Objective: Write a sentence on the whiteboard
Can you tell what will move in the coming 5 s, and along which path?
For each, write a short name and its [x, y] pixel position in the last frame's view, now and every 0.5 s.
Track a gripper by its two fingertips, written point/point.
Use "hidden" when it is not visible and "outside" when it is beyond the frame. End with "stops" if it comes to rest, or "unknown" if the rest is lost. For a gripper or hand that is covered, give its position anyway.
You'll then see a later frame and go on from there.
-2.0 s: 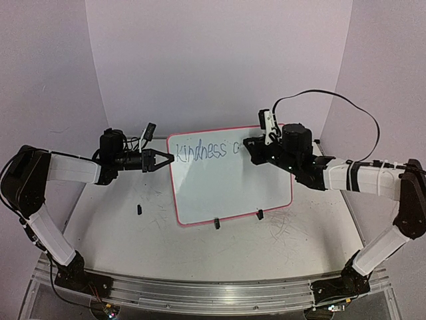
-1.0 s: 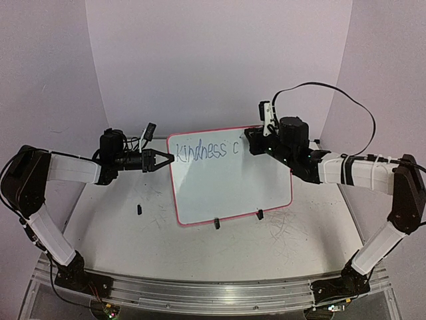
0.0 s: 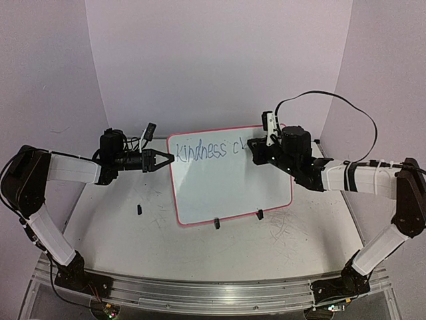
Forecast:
marker pen: [252, 143] [252, 144] [252, 142] [254, 140] [257, 144] [262, 143] [267, 138] [262, 141] stops
right gripper: [248, 144]/[250, 141] [248, 144]/[250, 142] [247, 142]/[249, 139] [249, 140]/[252, 137] [252, 144]/[255, 141] [257, 143]/[260, 141] [263, 138]/[265, 136] [257, 141]/[260, 139] [258, 141]/[260, 138] stops

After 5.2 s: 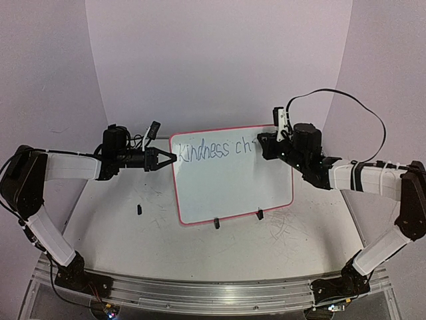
marker pen: [262, 138] [262, 143] [264, 141] [265, 143] [269, 141] [267, 139] [267, 140] [268, 143] [268, 142] [268, 135] [271, 141]
right gripper: [258, 138]/[260, 135] [258, 143]/[260, 140] [260, 141]/[262, 139] [260, 143]/[262, 140] [264, 141]/[267, 138] [262, 139]/[265, 136] [262, 140]/[265, 138] [263, 143]/[266, 140] [263, 142]/[266, 140] [263, 135]/[266, 133] [266, 141]/[269, 138]

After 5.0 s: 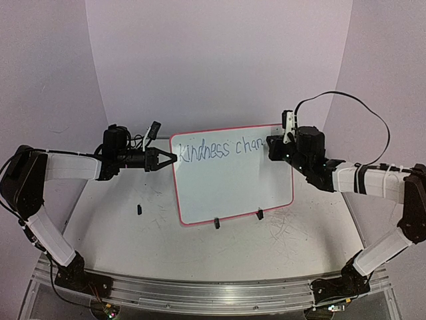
marker pen: [271, 141] [276, 141] [277, 138] [276, 136] [275, 141] [276, 138] [277, 137] [278, 147] [274, 147] [280, 141] [282, 141]
right gripper: [266, 141]/[269, 138] [271, 141]/[274, 138] [273, 138]/[275, 135] [271, 136]/[274, 133] [270, 141]/[273, 139] [271, 138]/[273, 135] [271, 137]/[274, 135] [273, 147]/[275, 144] [270, 147]/[272, 144] [276, 141]/[278, 139] [278, 141]/[280, 138]

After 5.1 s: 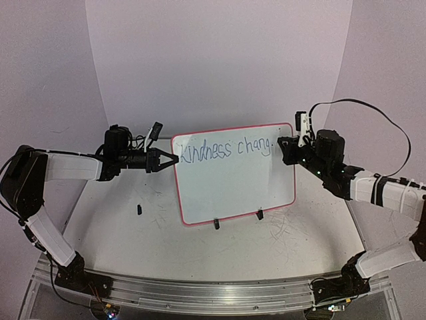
marker pen: [282, 141] [282, 140] [281, 139] [280, 137] [283, 137] [284, 136] [282, 134] [282, 142] [288, 133] stops
right gripper: [278, 141]/[280, 139] [277, 140]/[280, 137] [276, 139]/[279, 136] [276, 137]/[278, 135] [277, 137]/[280, 134] [279, 136]/[282, 133] [277, 134]/[280, 131] [277, 142]/[280, 139] [284, 133]/[286, 131] stops

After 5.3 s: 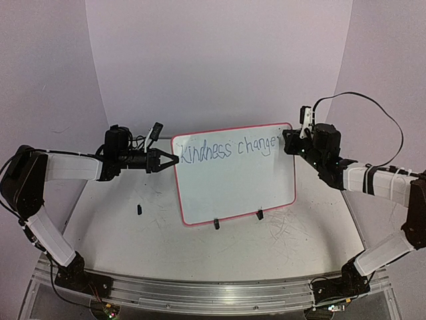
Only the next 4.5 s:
marker pen: [288, 133] [287, 135] [288, 139] [289, 143] [290, 142] [275, 148] [228, 170] [206, 176] [204, 170] [192, 172]
right gripper: [282, 134]/[285, 131] [282, 136]/[284, 133] [283, 139]/[286, 137] [284, 143]/[287, 140] [286, 142]/[288, 139] [270, 148]/[272, 146] [223, 170]/[225, 168] [201, 176]/[203, 173] [199, 170]/[201, 167] [187, 172]/[189, 170]

